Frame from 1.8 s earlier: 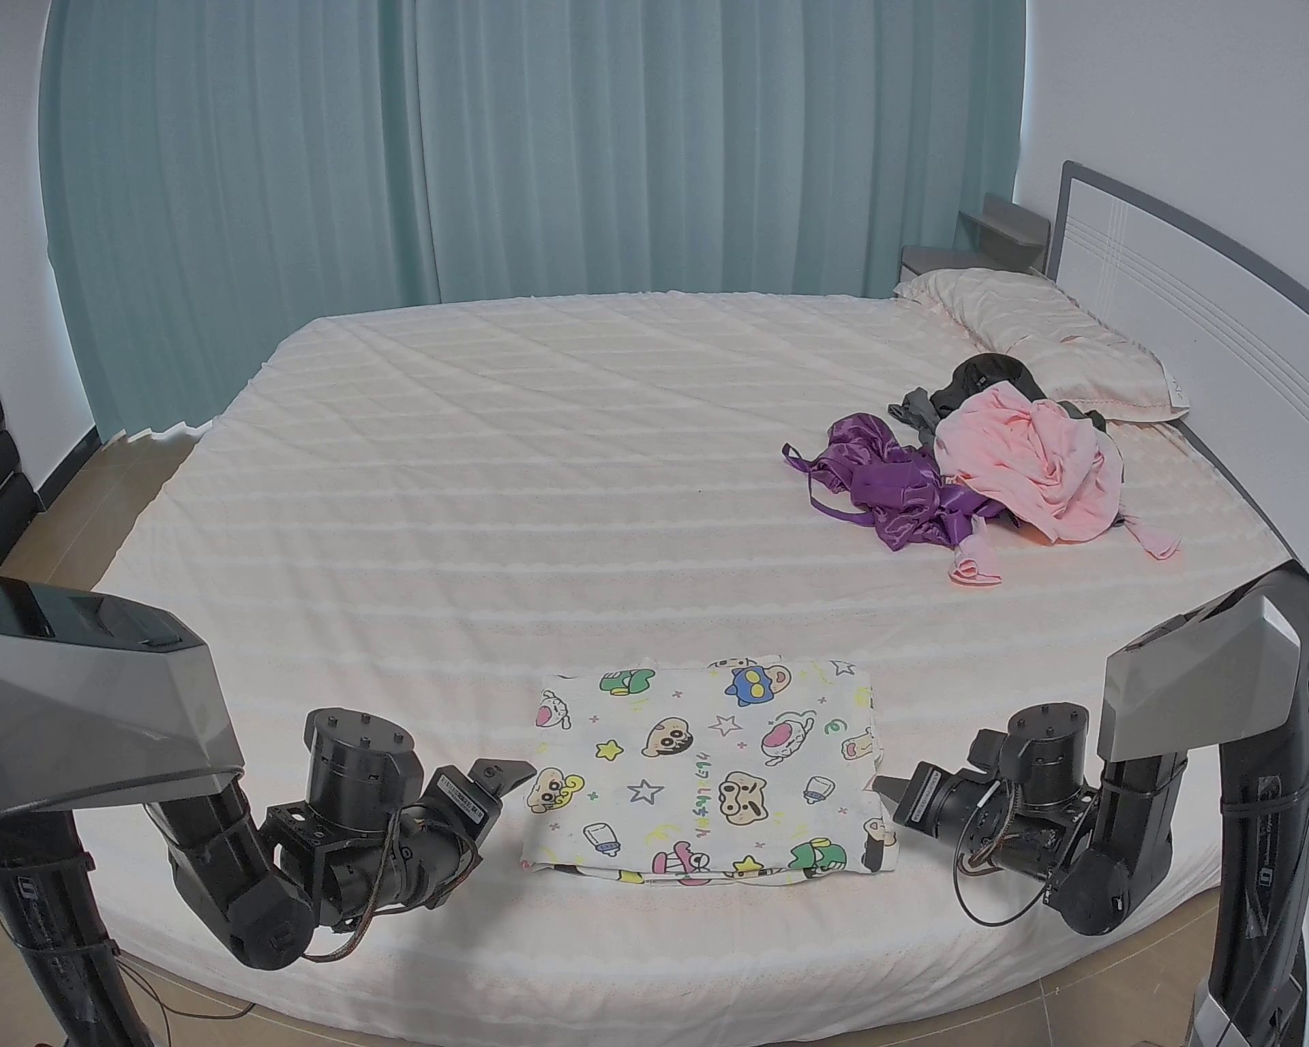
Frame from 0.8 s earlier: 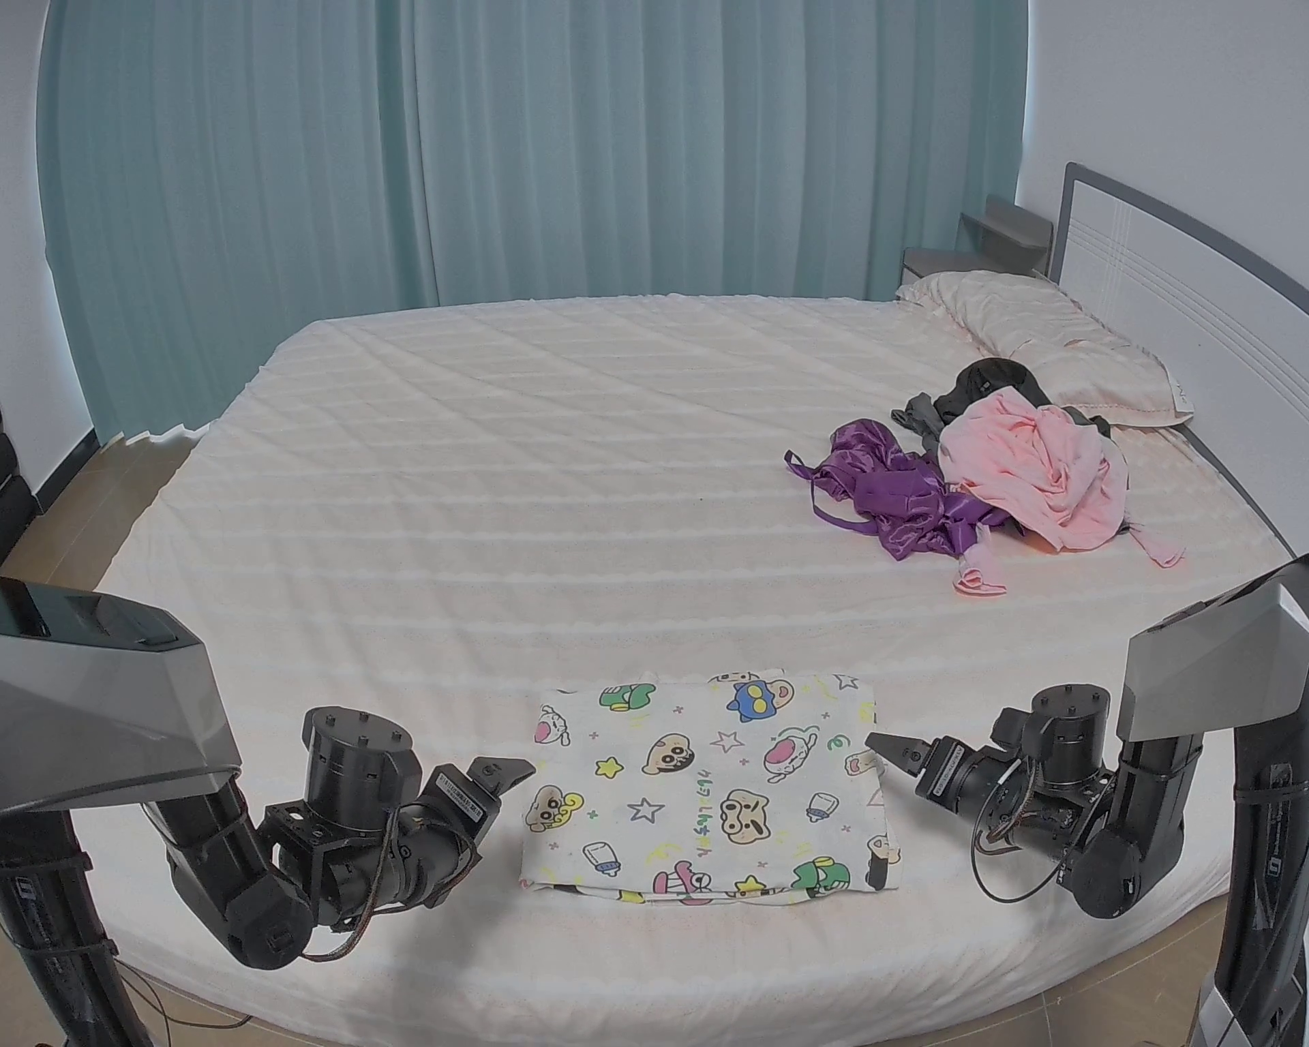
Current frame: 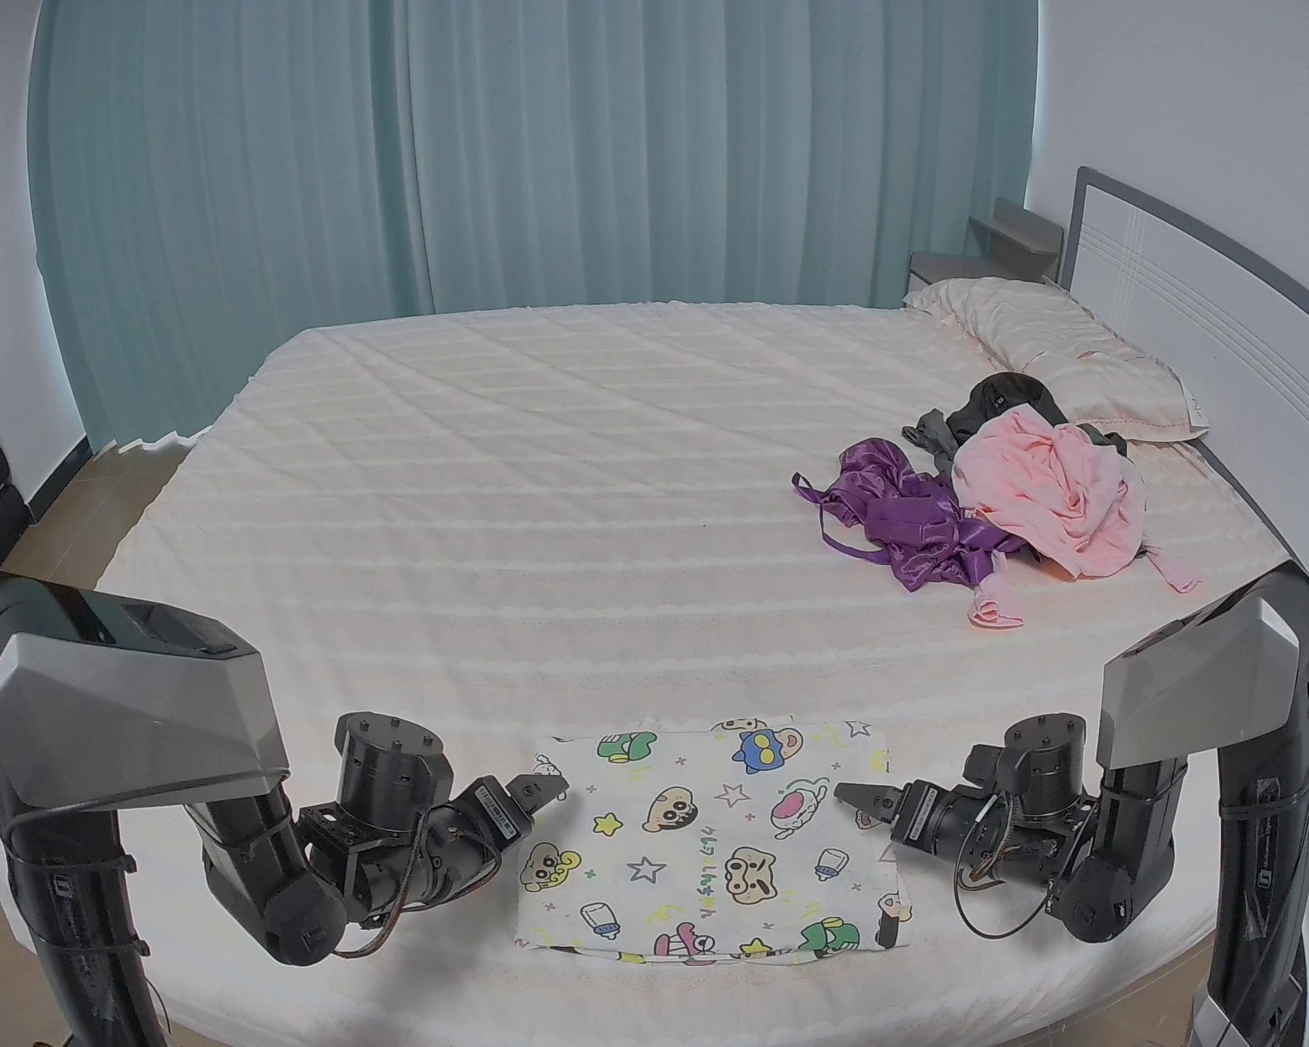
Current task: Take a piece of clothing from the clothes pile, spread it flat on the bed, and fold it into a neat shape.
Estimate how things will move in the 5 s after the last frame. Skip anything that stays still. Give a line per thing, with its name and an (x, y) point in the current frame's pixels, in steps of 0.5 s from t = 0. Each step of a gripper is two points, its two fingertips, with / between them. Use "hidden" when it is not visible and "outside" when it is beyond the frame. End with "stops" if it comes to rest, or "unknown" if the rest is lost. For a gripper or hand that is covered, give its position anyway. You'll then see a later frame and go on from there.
robot's left gripper: (490, 843)/(561, 785) (542, 840)/(620, 798) (587, 841)/(597, 837) (577, 842)/(583, 839) (576, 845)/(583, 842) (575, 839)/(581, 835) (576, 826)/(582, 822) (573, 820)/(579, 816) (574, 817)/(580, 812) stops
robot's right gripper: (842, 786)/(904, 812) (812, 816)/(874, 836) (806, 841)/(821, 845) (813, 840)/(816, 841) (814, 841)/(817, 842) (814, 833)/(817, 834) (816, 823)/(819, 824) (818, 813)/(822, 814) (820, 811)/(824, 812) (828, 802)/(831, 803) (834, 795)/(837, 796)

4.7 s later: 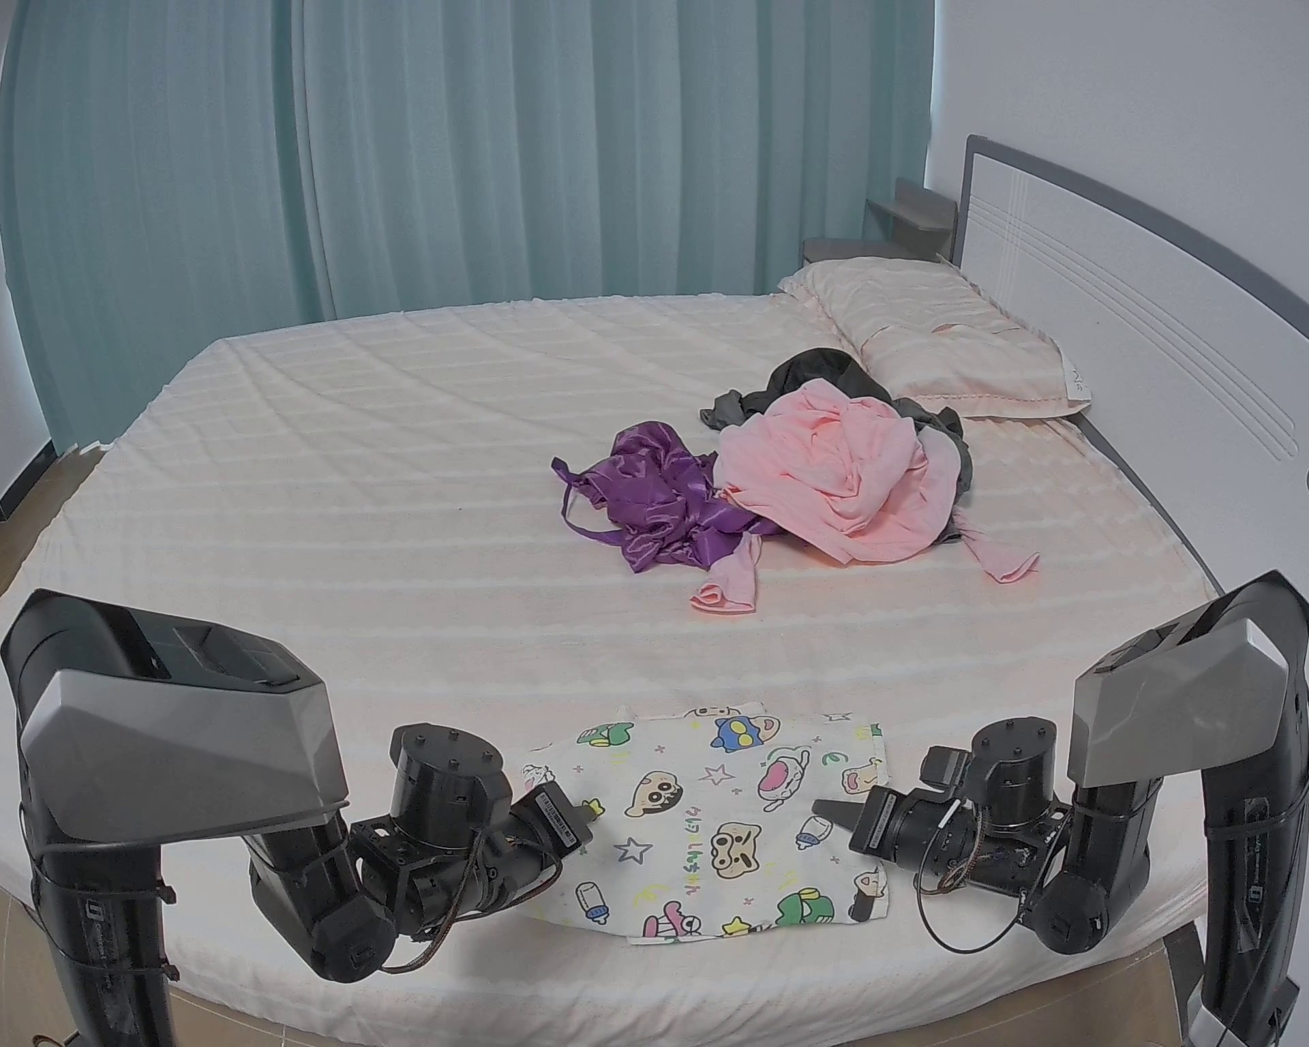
robot's left gripper: (574, 813)/(579, 809) (563, 808)/(570, 803) (505, 831)/(573, 773) (482, 812)/(540, 747) (483, 812)/(541, 747) (484, 811)/(542, 745) (537, 773)/(593, 700) (561, 798)/(621, 729) (552, 805)/(615, 740) (534, 796)/(594, 727) (518, 803)/(576, 734)
robot's right gripper: (830, 800)/(833, 801) (834, 792)/(837, 793) (841, 786)/(903, 806) (846, 878)/(909, 871) (887, 891)/(890, 890) (904, 907)/(916, 902) (877, 895)/(939, 873) (876, 889)/(938, 867) (884, 867)/(946, 847) (892, 723)/(945, 736) (836, 663)/(885, 699)

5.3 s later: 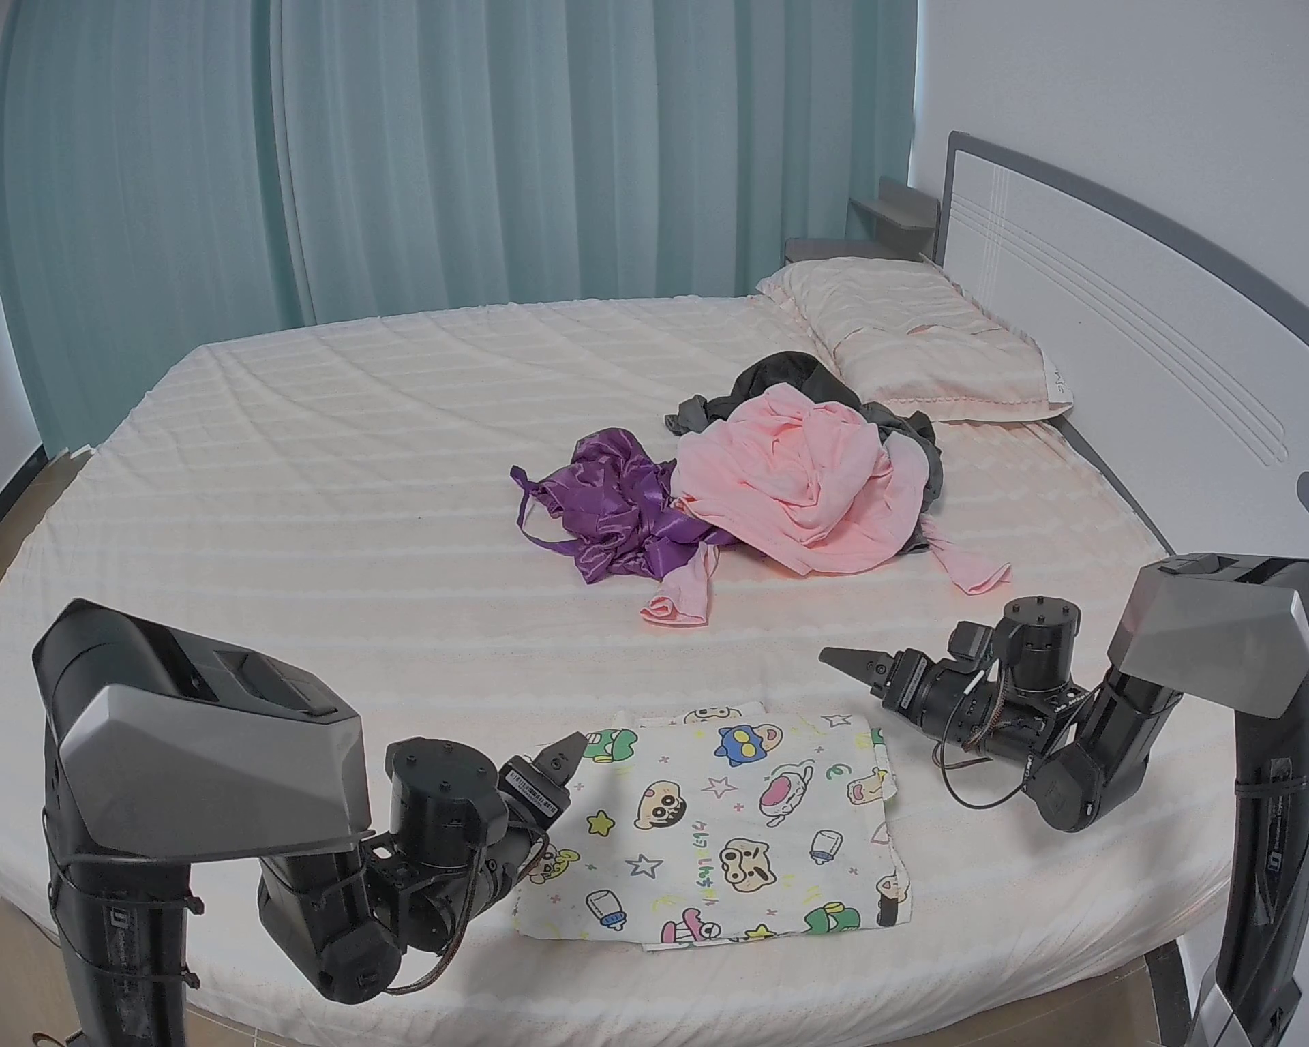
robot's left gripper: (520, 808)/(578, 740) (522, 813)/(582, 746) (522, 811)/(581, 744) (518, 810)/(577, 743) (520, 811)/(579, 745) (506, 796)/(563, 727) (397, 714)/(461, 647) (208, 653)/(268, 582) (89, 719)/(144, 666) (53, 866)/(118, 859) (5, 866)/(76, 866)
robot's right gripper: (827, 653)/(875, 687) (816, 696)/(867, 728) (840, 706)/(848, 712) (857, 686)/(859, 688) (857, 683)/(865, 689) (895, 619)/(942, 663) (969, 574)/(1023, 619) (1095, 597)/(1147, 629) (1169, 758)/(1218, 755) (1187, 888)/(1254, 829) (1182, 920)/(1256, 850)

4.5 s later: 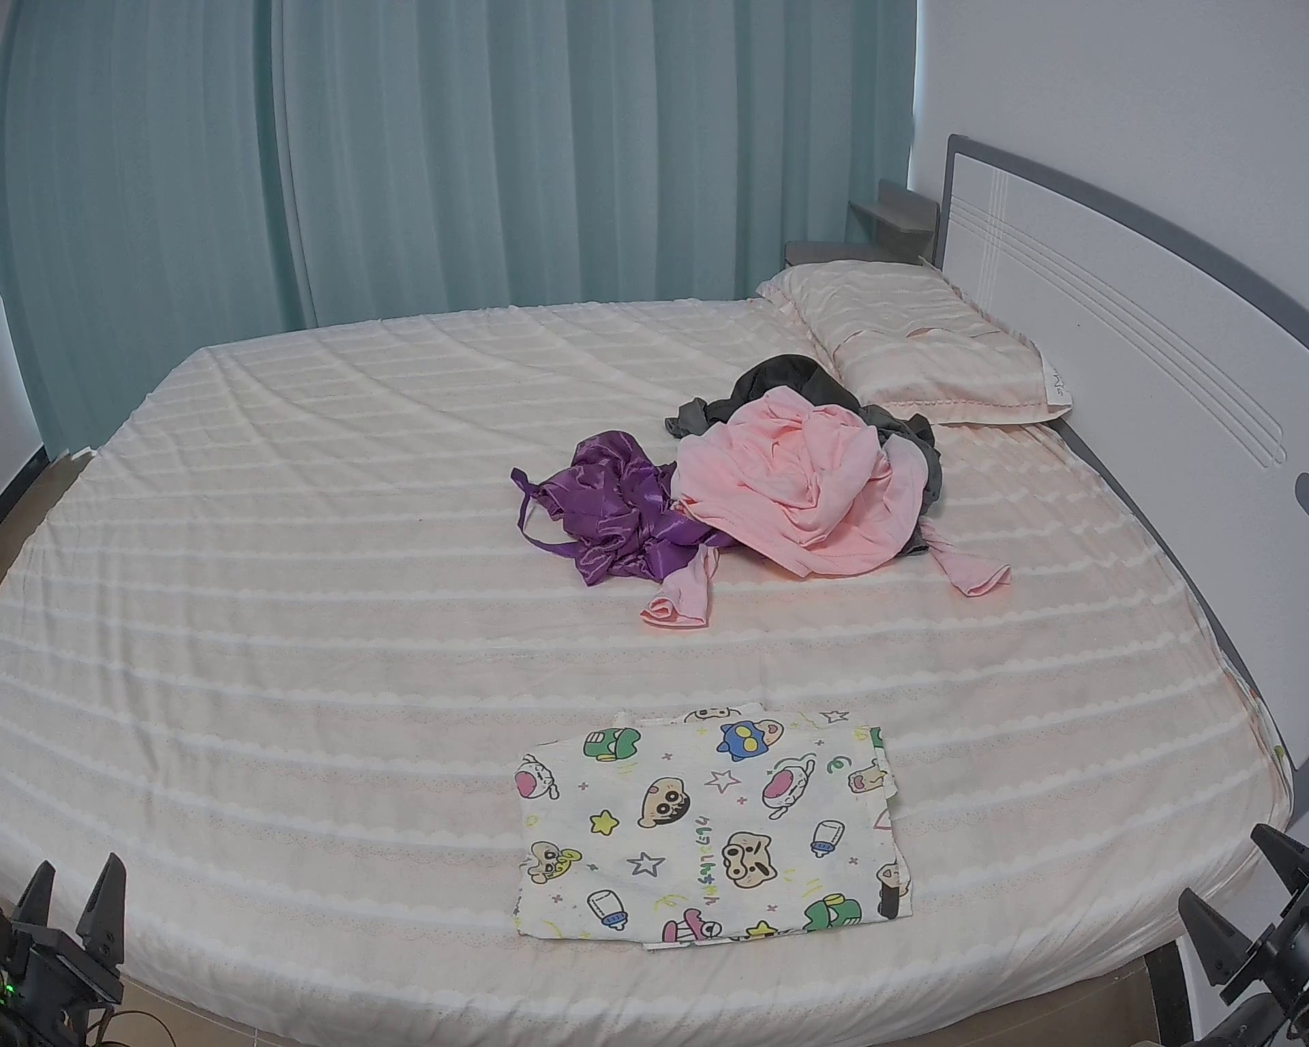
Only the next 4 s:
robot's left gripper: (53, 866)/(118, 859) (5, 866)/(76, 866) outside/(62, 865) outside/(23, 861) (1, 854)/(86, 874) (76, 869)/(172, 939) (52, 865)/(143, 911) stops
robot's right gripper: (1187, 888)/(1254, 829) (1182, 920)/(1256, 850) (1181, 935)/(1258, 847) (1208, 903)/(1284, 838) (1224, 888)/(1295, 837) stops

